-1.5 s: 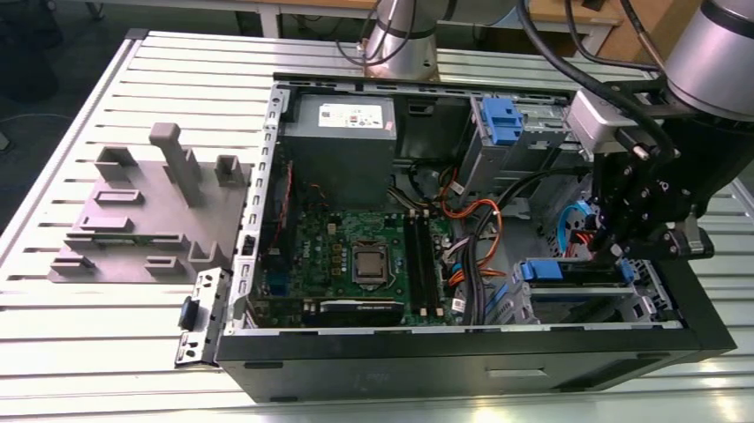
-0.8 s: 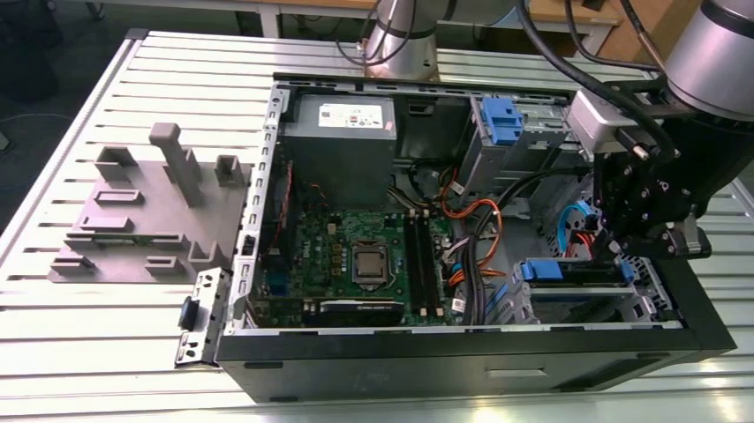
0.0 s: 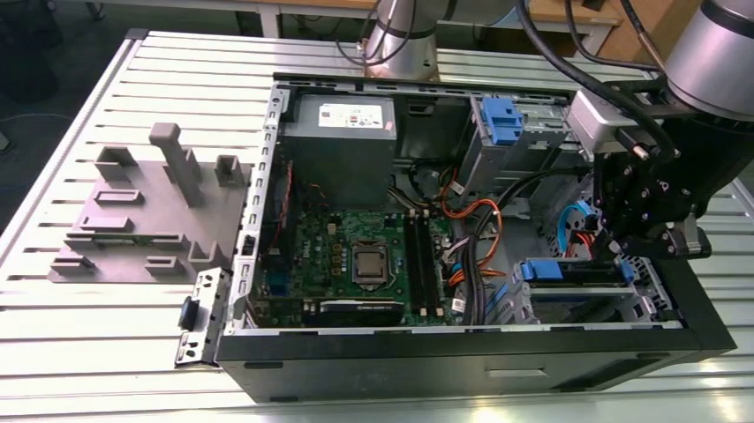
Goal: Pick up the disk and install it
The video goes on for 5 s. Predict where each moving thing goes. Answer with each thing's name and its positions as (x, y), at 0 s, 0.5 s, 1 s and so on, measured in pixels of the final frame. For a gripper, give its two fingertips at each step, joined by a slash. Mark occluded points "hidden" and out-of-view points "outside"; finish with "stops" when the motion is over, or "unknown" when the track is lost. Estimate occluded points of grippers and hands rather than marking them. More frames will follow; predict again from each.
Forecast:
gripper: (601, 255)/(601, 256) (601, 255)/(601, 256) (596, 255)/(596, 256) (595, 255)/(596, 256) (597, 254)/(597, 254) (601, 250)/(601, 251) (601, 250)/(601, 250) (601, 247)/(601, 248) (605, 238)/(605, 239) (602, 227)/(602, 228) (600, 218)/(601, 218)

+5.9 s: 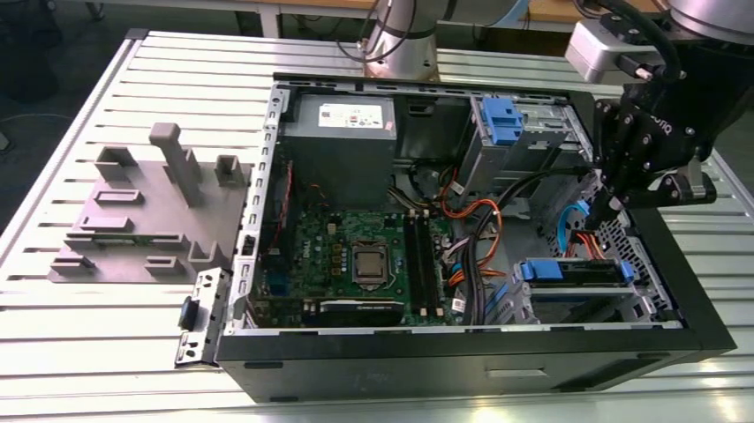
gripper: (600, 216)/(600, 217) (597, 213)/(601, 218) (595, 212)/(602, 223) (588, 211)/(599, 227) (588, 210)/(599, 225) (586, 207)/(596, 223) (583, 209)/(593, 224) (585, 210)/(594, 225) (589, 216)/(591, 220) (590, 220)/(593, 225) (592, 229)/(595, 234)

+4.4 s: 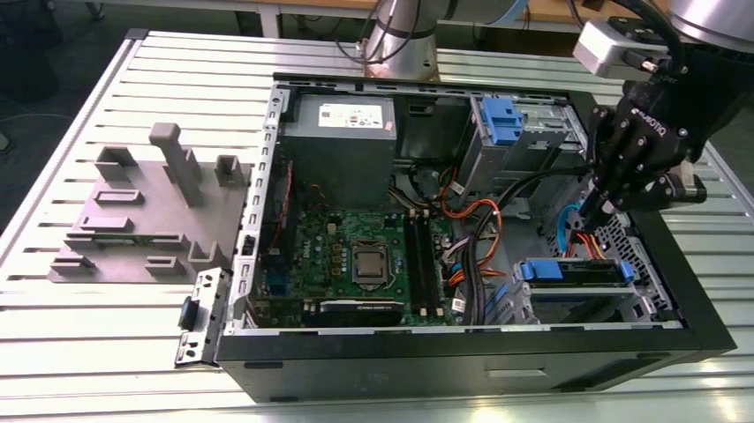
gripper: (590, 219)/(593, 223) (592, 228)/(595, 233) (589, 229)/(592, 234) (587, 232)/(590, 237) (585, 233)/(587, 238) (584, 235)/(586, 240) (582, 240)/(585, 245) (580, 242)/(583, 247) (582, 246)/(584, 252) stops

